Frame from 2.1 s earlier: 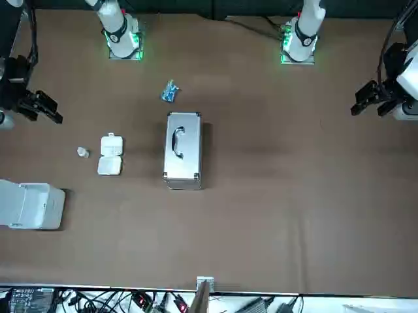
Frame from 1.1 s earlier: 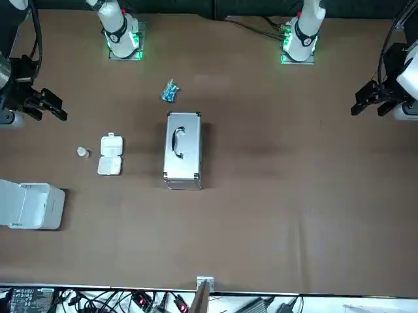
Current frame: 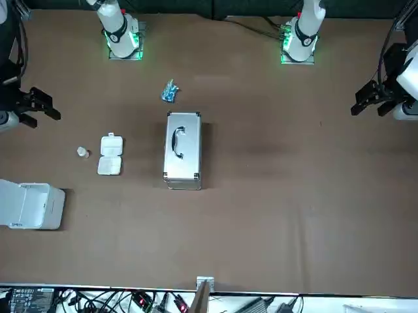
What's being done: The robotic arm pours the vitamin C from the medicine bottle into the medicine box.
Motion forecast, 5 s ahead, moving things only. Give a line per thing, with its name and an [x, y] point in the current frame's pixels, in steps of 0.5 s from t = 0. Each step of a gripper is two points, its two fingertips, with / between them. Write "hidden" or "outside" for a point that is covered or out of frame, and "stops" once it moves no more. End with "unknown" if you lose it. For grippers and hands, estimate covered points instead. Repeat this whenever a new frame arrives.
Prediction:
left gripper: [59, 117]/[36, 125] [56, 124]/[35, 137] [57, 128]/[39, 145] [58, 131]/[43, 151] [60, 135]/[47, 158] [66, 135]/[54, 158] [71, 135]/[61, 157] [74, 135]/[66, 156] [79, 137]/[71, 157] [80, 141]/[72, 161] [85, 142]/[76, 162]

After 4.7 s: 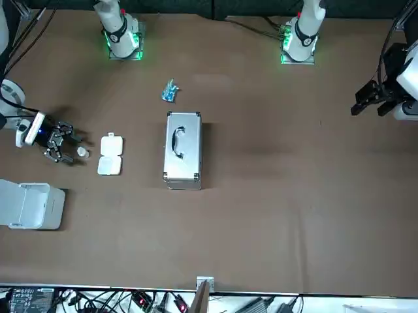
small white medicine bottle: [83, 152] [83, 152] [83, 152] [83, 152] [83, 152] [83, 152] [83, 153] [83, 155] [82, 156] [76, 158] [73, 161]
left gripper: [82, 141]/[72, 161] [87, 142]/[78, 162] [88, 144]/[79, 163] [90, 146]/[81, 164] [91, 147]/[82, 165] [90, 148]/[82, 164] [89, 150]/[83, 162] [88, 152]/[84, 161] [89, 153]/[84, 163] [82, 155]/[77, 166] [78, 157]/[73, 169]

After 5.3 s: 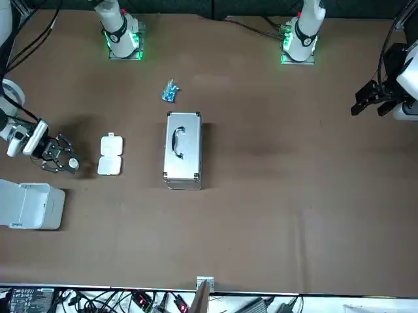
small white medicine bottle: [74, 164] [82, 164] [84, 161] [86, 163] [89, 164] [94, 164] [98, 163] [102, 162] [106, 162] [108, 161] [110, 161]
left gripper: [79, 159]/[74, 172] [85, 160]/[82, 173] [89, 156]/[87, 169] [91, 158]/[88, 171] [94, 159]/[91, 172] [98, 158]/[95, 171] [101, 157]/[98, 170] [105, 156]/[102, 169] [108, 155]/[105, 168] [109, 155]/[107, 168] [111, 155]/[109, 168]

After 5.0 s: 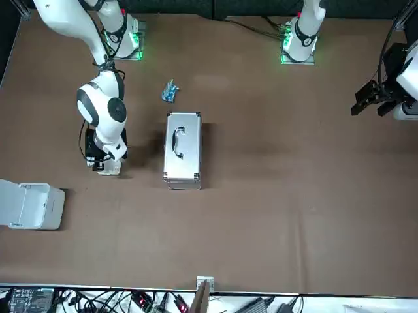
small white medicine bottle: [110, 161] [112, 160] [111, 160] [109, 160] [104, 160] [96, 159] [91, 158] [89, 159] [86, 157] [86, 152] [86, 150]
left gripper: [111, 155]/[109, 168] [113, 154]/[111, 167] [113, 154]/[111, 167] [111, 154]/[108, 167] [106, 154]/[103, 167] [99, 153]/[95, 167] [95, 153]/[92, 166] [94, 154]/[91, 167] [91, 152]/[88, 165] [91, 148]/[87, 160] [92, 146]/[87, 158]

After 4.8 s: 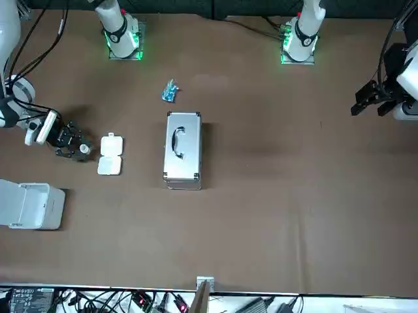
left gripper: [91, 145]/[86, 157] [93, 149]/[89, 160] [95, 149]/[91, 160] [96, 149]/[92, 160] [95, 147]/[89, 161] [91, 145]/[83, 162] [89, 139]/[82, 156] [78, 138]/[70, 155] [73, 139]/[64, 155] [73, 140]/[65, 156] [75, 137]/[65, 151]

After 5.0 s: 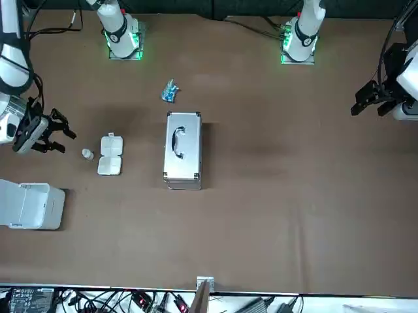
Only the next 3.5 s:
left gripper: [75, 137]/[65, 151] [77, 136]/[65, 147] [73, 124]/[58, 132] [68, 113]/[51, 120] [62, 113]/[44, 117] [56, 113]/[37, 115] [49, 111]/[30, 111] [45, 112]/[26, 111]

